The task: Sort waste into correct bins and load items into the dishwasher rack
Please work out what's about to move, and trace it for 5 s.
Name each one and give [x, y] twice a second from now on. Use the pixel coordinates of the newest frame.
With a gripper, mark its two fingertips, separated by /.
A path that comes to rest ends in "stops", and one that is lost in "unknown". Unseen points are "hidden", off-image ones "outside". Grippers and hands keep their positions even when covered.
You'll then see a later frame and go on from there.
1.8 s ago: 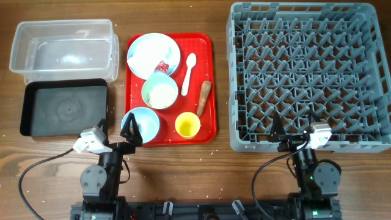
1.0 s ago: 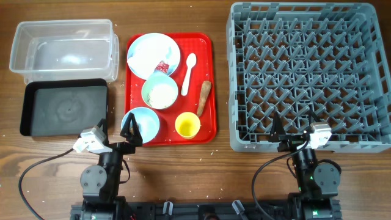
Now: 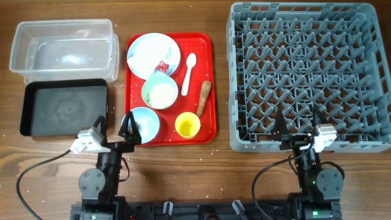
white crumpled napkin: [147, 58] [147, 58] [147, 58] [147, 58] hidden hidden hidden hidden [77, 63] stops
red wrapper: [162, 67] [162, 67] [162, 67] [162, 67] hidden hidden hidden [83, 32] [91, 44] [96, 52] [96, 52]
robot's left gripper: [103, 116]/[129, 111] [94, 109]/[127, 106] [104, 42]/[140, 47] [139, 41]/[166, 49] [148, 59]/[172, 66] [160, 61]/[161, 61] [138, 28]/[138, 28] [79, 25]/[80, 25] [68, 41]/[94, 31] [96, 45]/[122, 36] [149, 63]/[175, 67]
robot's right gripper: [279, 110]/[313, 107] [289, 105]/[329, 101] [296, 85]/[338, 80] [277, 86]/[312, 81] [273, 88]/[307, 84] stops

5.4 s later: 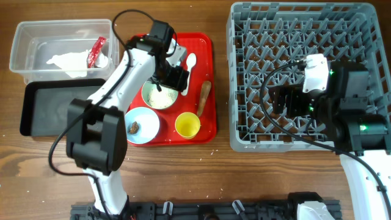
green bowl: [159, 92] [159, 92] [159, 92] [155, 92] [152, 89] [133, 85] [100, 88] [83, 94] [65, 91] [59, 77] [58, 79]
white rice: [161, 96] [161, 96] [159, 96] [156, 96] [153, 93] [133, 90] [99, 92] [82, 102] [67, 113] stops
robot's left gripper: [167, 81]/[186, 87] [170, 90]/[183, 91] [171, 91]/[179, 91] [172, 92]/[173, 92] [170, 89]/[170, 89] [156, 78]/[156, 78] [111, 78]/[111, 78] [86, 83]/[86, 83] [65, 84]/[65, 84] [52, 69]/[52, 69] [43, 71]/[43, 71]
robot's right gripper: [270, 90]/[302, 86] [268, 93]/[300, 89] [267, 93]/[299, 89] [267, 93]/[298, 90] [267, 93]/[298, 90] [267, 93]/[298, 89] [267, 92]/[298, 89] [267, 93]/[298, 90] [267, 93]/[298, 90] [267, 97]/[298, 94] [267, 98]/[298, 95]

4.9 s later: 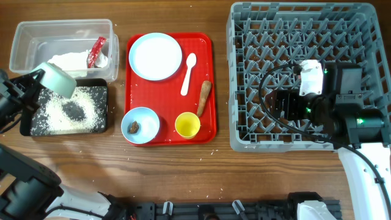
green bowl: [56, 80] [64, 75] [101, 82] [138, 89] [161, 93] stops
light blue bowl: [141, 125] [141, 125] [141, 125] [141, 125] [141, 125] [131, 121] [108, 110] [85, 98] [84, 93] [97, 97] [120, 108]
robot's left gripper: [43, 71]/[43, 71] [57, 65]/[57, 65] [160, 77]/[160, 77] [169, 93]/[184, 96] [142, 102]/[167, 103] [157, 129]/[159, 129] [154, 114]/[154, 114] [89, 86]/[89, 86] [76, 80]/[76, 80] [73, 77]/[73, 77] [129, 84]/[129, 84]

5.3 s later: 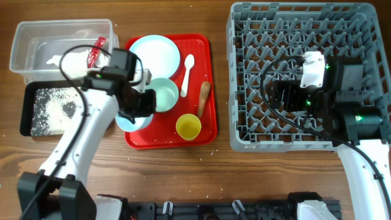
light blue bowl: [134, 114] [139, 120] [144, 126] stops
yellow cup: [188, 126] [188, 126] [188, 126] [188, 126] [188, 124] [187, 122] [181, 117] [179, 116] [179, 115] [188, 112] [192, 88]
robot's left gripper: [153, 110]/[153, 110] [160, 125]/[160, 125] [160, 100]/[174, 101] [192, 121]/[205, 127] [195, 124]/[204, 128] [199, 124]/[199, 124] [190, 116]/[190, 116] [176, 110]/[190, 111] [161, 110]/[172, 109] [174, 114]/[174, 114] [183, 80]/[183, 80]
robot's right gripper: [267, 87]/[298, 85] [267, 87]/[298, 85] [267, 87]/[298, 86] [267, 87]/[298, 86] [267, 87]/[298, 86] [267, 87]/[298, 86] [267, 87]/[298, 86] [265, 87]/[295, 86] [264, 87]/[295, 86] [261, 88]/[291, 86] [236, 80]/[248, 71]

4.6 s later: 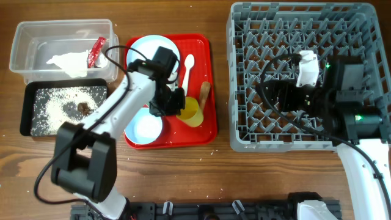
yellow cup: [190, 112] [193, 83] [193, 70] [192, 70] [186, 72] [228, 59] [257, 100] [268, 121] [268, 125] stops
robot's left gripper: [180, 113]/[181, 113] [185, 77]/[185, 77] [187, 75]/[187, 75] [186, 75]/[186, 75] [191, 80]/[190, 74] [187, 82]/[192, 73] [157, 81]/[174, 75] [148, 80]/[167, 74] [147, 80]/[168, 74] stops
robot's right gripper: [255, 86]/[282, 84] [233, 78]/[242, 67] [206, 81]/[210, 60] [200, 77]/[202, 61] [194, 80]/[194, 67] [238, 58]/[242, 54] [256, 88]/[273, 91] [270, 112]/[290, 116] [265, 116]/[286, 120] [264, 95]/[295, 102] [281, 90]/[316, 98]

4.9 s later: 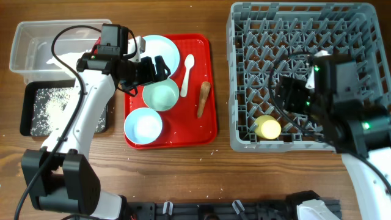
green bowl: [161, 94] [161, 94] [161, 94] [161, 94] [162, 94] [172, 88] [203, 69] [243, 34] [268, 13] stops
robot's left gripper: [144, 80]/[169, 72] [144, 78]/[169, 71] [134, 67]/[162, 63] [72, 72]/[100, 57] stops
robot's right gripper: [278, 86]/[312, 94] [276, 90]/[312, 97] [229, 75]/[259, 77] [171, 83]/[192, 84] [176, 90]/[184, 91] [182, 95]/[182, 95] [231, 70]/[231, 71] [288, 49]/[288, 49] [290, 15]/[291, 15] [277, 20]/[277, 20] [276, 24]/[276, 24]

